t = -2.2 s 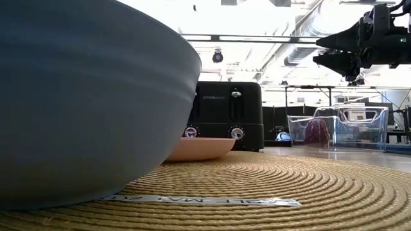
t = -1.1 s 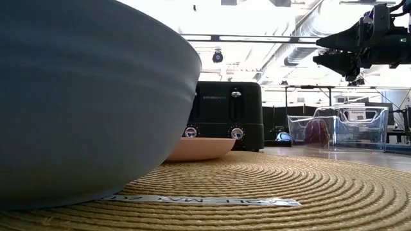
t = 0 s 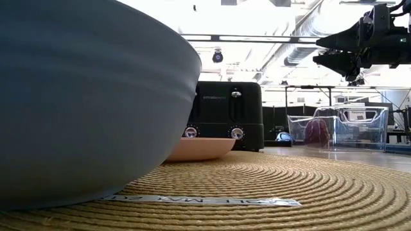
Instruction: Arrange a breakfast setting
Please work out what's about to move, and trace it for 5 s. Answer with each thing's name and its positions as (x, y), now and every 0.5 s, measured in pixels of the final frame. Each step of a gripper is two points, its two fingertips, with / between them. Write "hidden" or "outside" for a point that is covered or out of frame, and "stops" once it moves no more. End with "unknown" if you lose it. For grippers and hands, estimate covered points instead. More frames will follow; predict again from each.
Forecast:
robot's left gripper: (110, 59)/(111, 49) (109, 43)/(109, 30) (104, 42)/(107, 28) (97, 65)/(105, 52) (95, 82)/(106, 72) (90, 98)/(103, 93) (91, 104)/(105, 101) (91, 106)/(115, 101) (96, 104)/(125, 97) (103, 106)/(131, 102) (103, 110)/(132, 107)

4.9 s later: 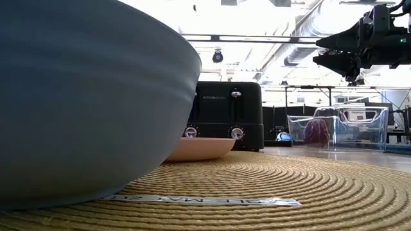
yellow cereal box: hidden hidden hidden hidden hidden hidden (106, 46) (121, 40) (141, 25) (148, 3) (147, 0)
robot's left gripper: (103, 108)/(132, 105) (104, 110)/(131, 107) (108, 110)/(126, 108) (116, 109)/(120, 109) (114, 102)/(116, 102) (111, 88)/(111, 88) (111, 69)/(111, 69) (105, 48)/(105, 48) (113, 22)/(113, 22) outside outside

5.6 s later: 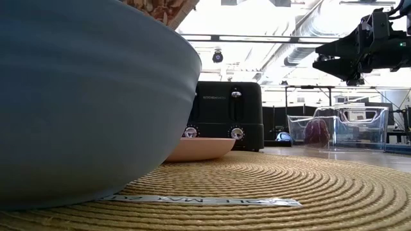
yellow cereal box: (150, 0) (153, 0) (154, 0) (153, 0) (163, 0) (162, 0) hidden (119, 0) (129, 0) (144, 0) (145, 0)

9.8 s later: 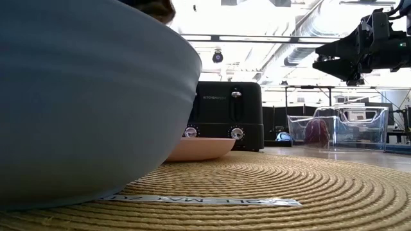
yellow cereal box: (150, 0) (152, 0) (145, 0) (145, 0) (146, 1) (145, 4) (140, 16) (126, 33) (105, 39) hidden hidden
robot's left gripper: outside outside outside outside outside outside (108, 5)/(108, 5) (104, 45)/(104, 45) (101, 68)/(101, 68) (100, 79)/(100, 79) (98, 93)/(98, 93)

